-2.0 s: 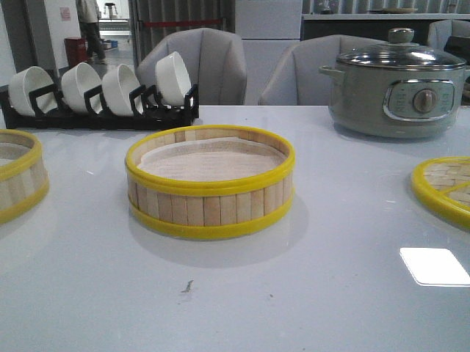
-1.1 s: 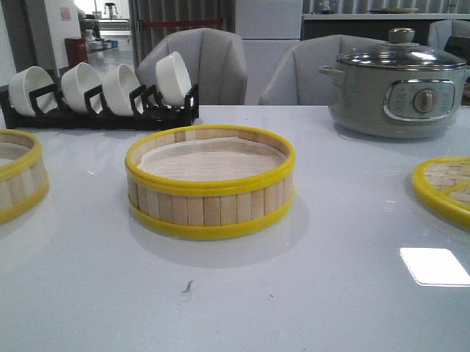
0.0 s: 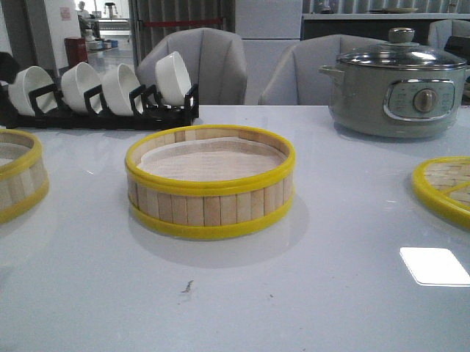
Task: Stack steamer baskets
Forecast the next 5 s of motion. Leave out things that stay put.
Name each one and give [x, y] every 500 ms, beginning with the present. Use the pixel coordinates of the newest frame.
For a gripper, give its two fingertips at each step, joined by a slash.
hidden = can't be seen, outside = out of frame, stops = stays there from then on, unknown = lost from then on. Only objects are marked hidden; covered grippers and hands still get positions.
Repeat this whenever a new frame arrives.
bamboo steamer basket with yellow rims: [16, 175] [16, 175] [16, 175] [16, 147] [50, 92] [156, 97] [207, 122] [212, 129] [209, 134] [207, 138] [208, 138]
robot's left gripper: outside outside/[30, 172] outside/[32, 193] [10, 183]/[22, 184] [67, 71]/[78, 71] [222, 76]/[233, 77] [272, 124]/[283, 126] [267, 135]/[277, 138] [259, 149]/[269, 153] [258, 149]/[268, 152] [255, 132]/[279, 140]

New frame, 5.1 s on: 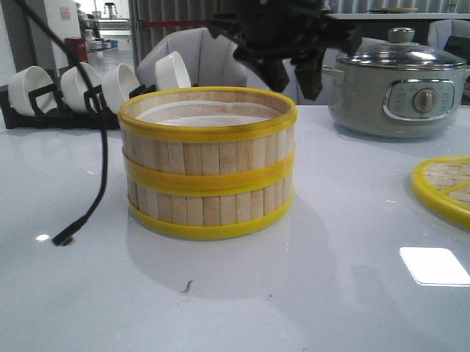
robot's left gripper: [263, 103]/[288, 110] [255, 15]/[263, 16] outside outside outside outside outside stops

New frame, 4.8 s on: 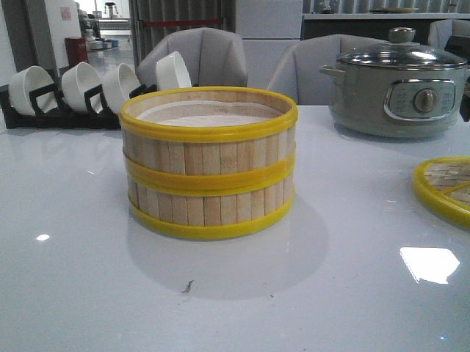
woven steamer lid with yellow rim: [449, 191] [449, 191] [448, 190] [448, 190] [446, 189] [403, 117] [360, 46] [278, 71] [208, 94] [202, 91] [203, 92]
robot's right gripper: outside outside outside outside outside outside outside [239, 5]/[256, 4] [223, 30]/[239, 28] [217, 27]/[233, 25] [217, 28]/[234, 27]

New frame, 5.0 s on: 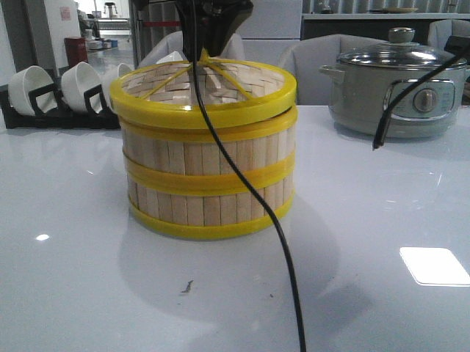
woven steamer lid with yellow rim: [203, 92] [204, 99] [206, 98] [211, 97] [207, 98] [207, 99] stops
robot's right gripper: [217, 28]/[234, 27] [217, 36]/[233, 34] [218, 36]/[234, 34] [223, 35]/[239, 34] [220, 35]/[236, 34] [213, 32]/[240, 31] outside outside outside stops

